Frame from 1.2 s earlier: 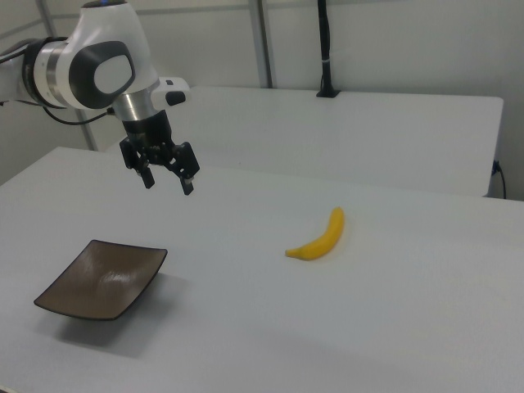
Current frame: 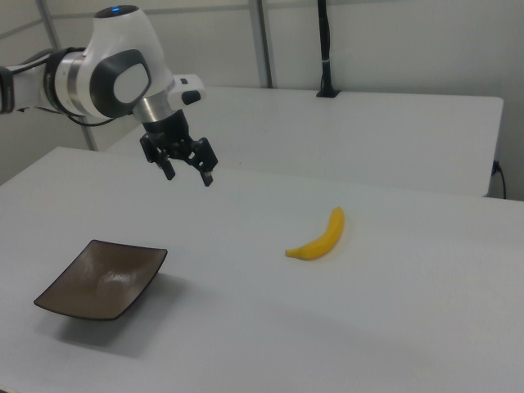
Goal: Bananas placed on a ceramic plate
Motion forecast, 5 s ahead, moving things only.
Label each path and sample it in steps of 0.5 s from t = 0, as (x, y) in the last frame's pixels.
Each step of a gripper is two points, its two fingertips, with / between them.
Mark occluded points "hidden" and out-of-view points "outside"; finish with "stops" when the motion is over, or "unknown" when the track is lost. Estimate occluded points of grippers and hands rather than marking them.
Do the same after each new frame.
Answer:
yellow banana: (324, 242) (324, 242) (324, 242) (324, 241) (324, 240) (324, 238) (301, 227) (259, 209) (216, 202) (171, 236) (126, 270)
gripper: (210, 185)/(175, 180) (258, 186)/(225, 180) (303, 198)/(271, 189) (335, 221)/(304, 210) (343, 243)/(312, 231) (337, 246)/(324, 241) (337, 223)/(326, 220) (295, 205)/(284, 202) (229, 208)/(218, 204) (171, 220)/(159, 217) (131, 238)/(107, 234)

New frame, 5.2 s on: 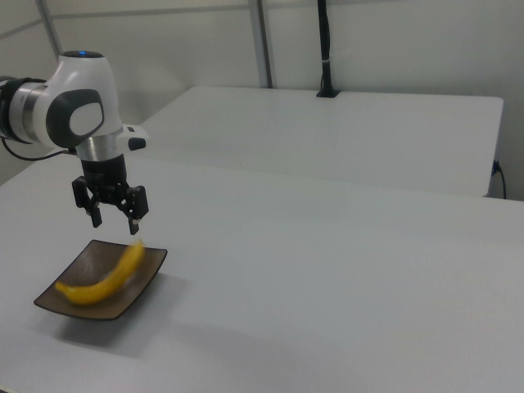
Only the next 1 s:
gripper: (134, 234)/(100, 228) (145, 219)/(106, 213) (178, 187)/(141, 179)

